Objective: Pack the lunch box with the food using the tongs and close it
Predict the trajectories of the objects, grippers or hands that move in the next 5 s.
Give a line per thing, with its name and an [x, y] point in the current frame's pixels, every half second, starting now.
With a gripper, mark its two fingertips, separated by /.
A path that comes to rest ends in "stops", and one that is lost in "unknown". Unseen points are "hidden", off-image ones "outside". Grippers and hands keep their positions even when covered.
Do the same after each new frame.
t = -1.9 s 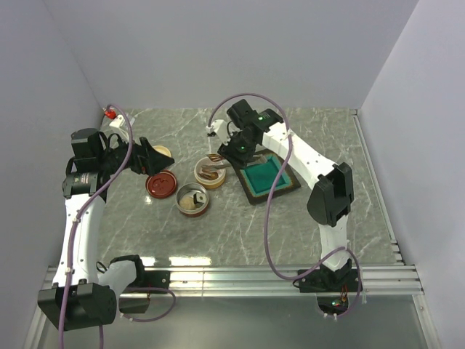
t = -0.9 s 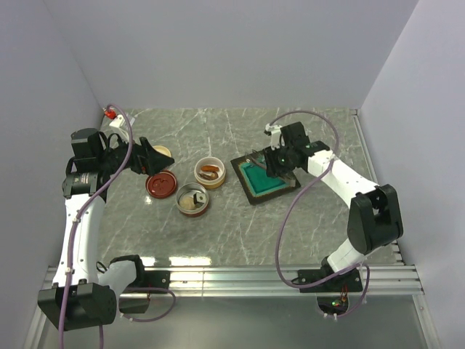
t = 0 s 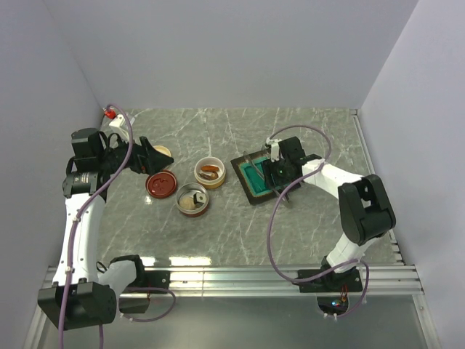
round red lid: [161, 184] [161, 184] [161, 184] [161, 184] [161, 184] [161, 184] [162, 184] [161, 183] [158, 183] [161, 176] [172, 157]
robot's left gripper: [156, 153]/[172, 158] [153, 151]/[170, 155] [139, 160]/[159, 162] [134, 176]/[149, 175] [142, 179]/[147, 185] [151, 186]/[152, 195] [157, 190]/[157, 199] [156, 195]/[155, 197] [154, 196]/[154, 196] [156, 185]/[156, 185] [170, 168]/[170, 168]
robot's right gripper: [266, 186]/[279, 181] [264, 188]/[283, 181] [262, 170]/[282, 162] [250, 160]/[269, 147] [245, 168]/[261, 154] [249, 168]/[266, 155] [259, 162]/[277, 150] [259, 163]/[277, 151] [258, 163]/[277, 151] [257, 164]/[275, 152] [260, 166]/[273, 147]

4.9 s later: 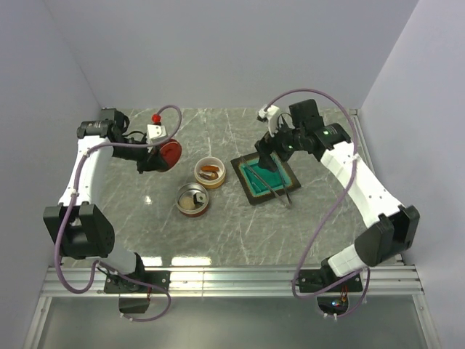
round red lid: [168, 156] [200, 170] [214, 184] [216, 187] [216, 190] hidden hidden [225, 140] [233, 130] [230, 133] [226, 133]
robot's left gripper: [169, 167]/[169, 167] [197, 181]/[197, 181] [210, 194]/[210, 194] [212, 194]/[212, 194] [216, 195]/[216, 195] [217, 192]/[217, 193] [184, 155]/[183, 173] [173, 134]/[178, 146] [194, 143]/[197, 152] [209, 135]/[209, 134] [216, 140]/[216, 139]
robot's right gripper: [259, 165]/[273, 147] [251, 179]/[249, 148] [229, 200]/[219, 176] [227, 200]/[219, 177] [223, 193]/[217, 177] [221, 194]/[218, 189] [233, 160]/[235, 154] [227, 139]/[230, 135] [238, 125]/[241, 124] [232, 129]/[235, 130] [231, 127]/[233, 128]

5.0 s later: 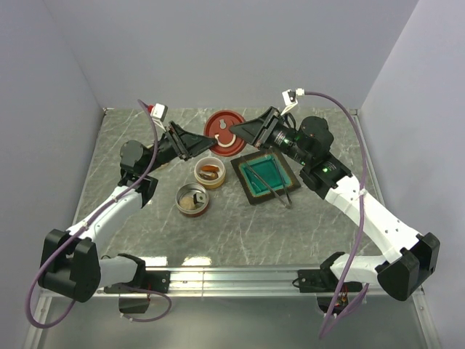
round red lid: [225, 133] [230, 129] [239, 155] [243, 176] [243, 185] [244, 172] [246, 143] [241, 138] stops
robot's left gripper: [216, 140]/[216, 139] [220, 134]/[220, 134] [228, 154]/[228, 155] [232, 173]/[232, 175] [233, 180]/[233, 182] [220, 159]/[222, 164] [205, 136]/[209, 145] [219, 139]/[224, 143] [221, 139]/[229, 141] [223, 139]/[230, 140] [226, 141]/[227, 141]
robot's right gripper: [231, 127]/[233, 128] [234, 125]/[237, 125] [240, 160]/[246, 153] [244, 180]/[247, 172] [244, 186]/[245, 181] [242, 179]/[243, 175] [249, 134]/[252, 134] [242, 140]/[245, 140] [237, 142]/[240, 141] [235, 142]/[238, 142] [237, 135]/[240, 134]

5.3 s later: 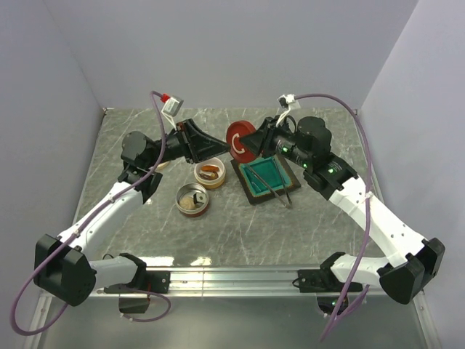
round red lid: [243, 142] [240, 141] [253, 134] [250, 124] [239, 129] [238, 132] [238, 135] [238, 130] stops
robot's left gripper: [229, 145]/[229, 146] [227, 141]/[228, 145] [219, 134]/[222, 155] [222, 127]/[226, 155] [224, 121]/[230, 150] [227, 123]/[232, 149] [231, 145]/[233, 159] [227, 148]/[231, 165] [224, 135]/[230, 153] [227, 131]/[232, 145] [230, 133]/[231, 136]
robot's right gripper: [240, 138]/[244, 137] [238, 137]/[242, 133] [250, 141]/[255, 135] [250, 129]/[255, 121] [234, 141]/[239, 133] [234, 141]/[238, 134] [235, 137]/[239, 130] [230, 135]/[235, 129] [233, 136]/[238, 129] [231, 139]/[236, 132] [228, 137]/[232, 130]

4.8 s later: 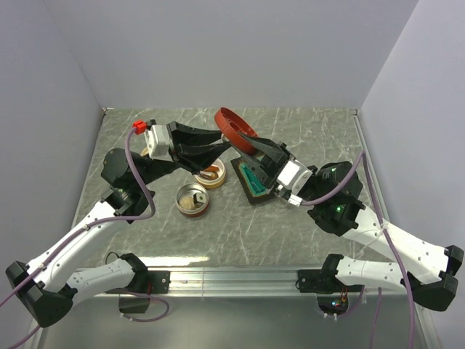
round red lid: [236, 130] [237, 124] [227, 148] [210, 172] [197, 189] [191, 189] [194, 191] [190, 192] [191, 195] stops
robot's left gripper: [228, 131]/[231, 140] [230, 127]/[231, 128] [221, 151]/[221, 152] [205, 174]/[206, 175] [192, 190]/[193, 190] [188, 187]/[189, 187] [192, 189]/[192, 189] [188, 190]/[188, 190] [189, 193]/[189, 192] [189, 195]/[190, 195] [189, 197]/[190, 196]
robot's right gripper: [229, 139]/[234, 132] [229, 131]/[234, 124] [234, 161]/[254, 134] [260, 158]/[281, 138] [261, 167]/[281, 149] [260, 170]/[279, 152] [260, 173]/[277, 154] [260, 174]/[277, 155] [259, 176]/[275, 157] stops

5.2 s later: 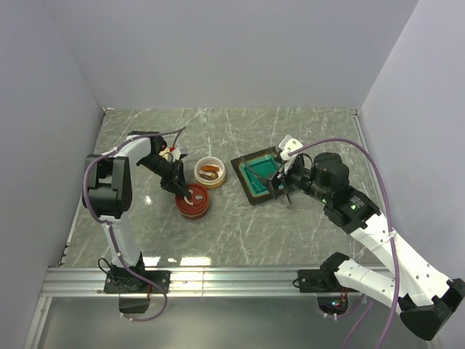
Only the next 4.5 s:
round red lid: [192, 198] [192, 198] [192, 198] [192, 198] [192, 198] [190, 200] [176, 208] [170, 210] stops
red steel-lined lunch box bowl: [193, 202] [193, 202] [193, 202] [193, 202] [193, 202] [191, 203] [176, 212] [172, 214] stops
robot's left gripper: [189, 197]/[190, 197] [187, 198]/[190, 196] [179, 192]/[185, 190] [198, 181]/[206, 187] [215, 183]/[221, 190] [211, 188]/[216, 196] [193, 202]/[197, 209] [191, 168]/[199, 176] [161, 143]/[170, 150] [158, 159]/[162, 164]
robot's right gripper: [258, 178]/[274, 159] [258, 178]/[274, 159] [257, 176]/[273, 157] [258, 177]/[274, 158] [280, 166]/[301, 152] [284, 168]/[305, 155] [282, 169]/[303, 156] [277, 170]/[298, 155] [273, 172]/[291, 156] [273, 182]/[289, 165]

